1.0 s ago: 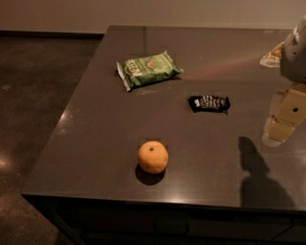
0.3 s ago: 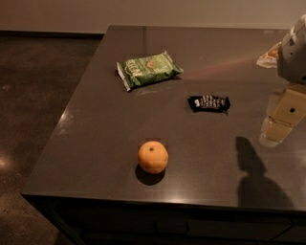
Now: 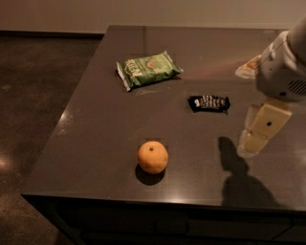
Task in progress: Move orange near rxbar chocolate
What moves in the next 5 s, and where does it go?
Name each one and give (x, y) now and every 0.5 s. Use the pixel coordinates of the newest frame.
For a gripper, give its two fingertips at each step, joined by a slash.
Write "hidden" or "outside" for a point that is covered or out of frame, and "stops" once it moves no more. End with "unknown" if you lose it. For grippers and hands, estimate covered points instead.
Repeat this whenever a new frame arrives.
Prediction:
orange: (153, 157) (153, 157) (153, 157) (153, 157) (153, 158) (153, 159) (167, 147) (188, 129) (205, 111) (211, 106) (214, 107)
robot gripper: (244, 154)/(237, 73) (221, 167)/(212, 85) (197, 179)/(185, 95) (178, 190)/(162, 108) (165, 189)/(151, 123) (155, 181)/(145, 140) (165, 165)/(158, 133) (184, 145)/(180, 116) (200, 127)/(198, 100) (204, 120)/(204, 97) (207, 118)/(207, 98)

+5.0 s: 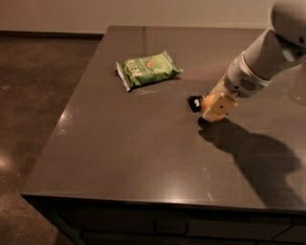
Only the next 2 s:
orange: (214, 107) (218, 110) (220, 111) stops
robot gripper: (207, 118)/(207, 98) (212, 121)/(212, 100) (213, 122)/(214, 101) (214, 127)/(216, 98) (213, 137)/(223, 90)

